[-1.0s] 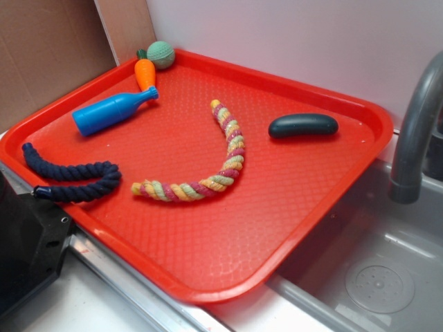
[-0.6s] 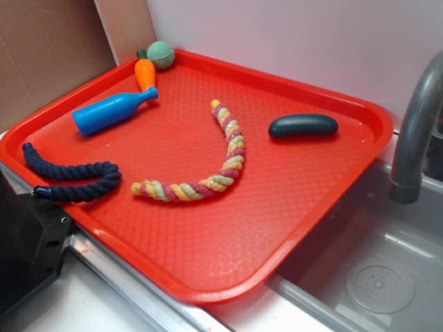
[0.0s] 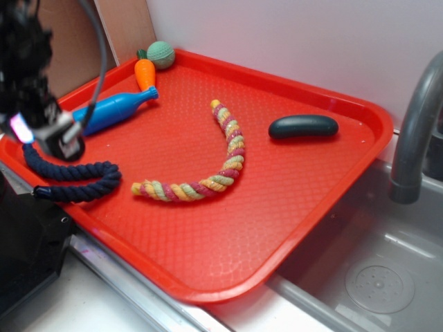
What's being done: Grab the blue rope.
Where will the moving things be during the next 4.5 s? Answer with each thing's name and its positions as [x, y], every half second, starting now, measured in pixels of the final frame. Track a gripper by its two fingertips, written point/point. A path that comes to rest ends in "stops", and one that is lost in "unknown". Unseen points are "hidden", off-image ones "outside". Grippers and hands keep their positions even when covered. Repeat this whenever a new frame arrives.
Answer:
dark blue rope: [76, 176] [77, 176] [80, 177] [82, 178] [82, 178] [82, 178] [82, 178] [80, 165] [78, 144] [113, 69]
robot's right gripper: [34, 120]/[70, 131] [76, 195]/[108, 213] [88, 206]/[115, 227] [68, 164]/[78, 174] [90, 77]/[100, 84] [62, 163]/[84, 190] [84, 191]/[106, 222] [91, 201]/[104, 219] [88, 164]/[99, 176] [104, 8]/[119, 17]

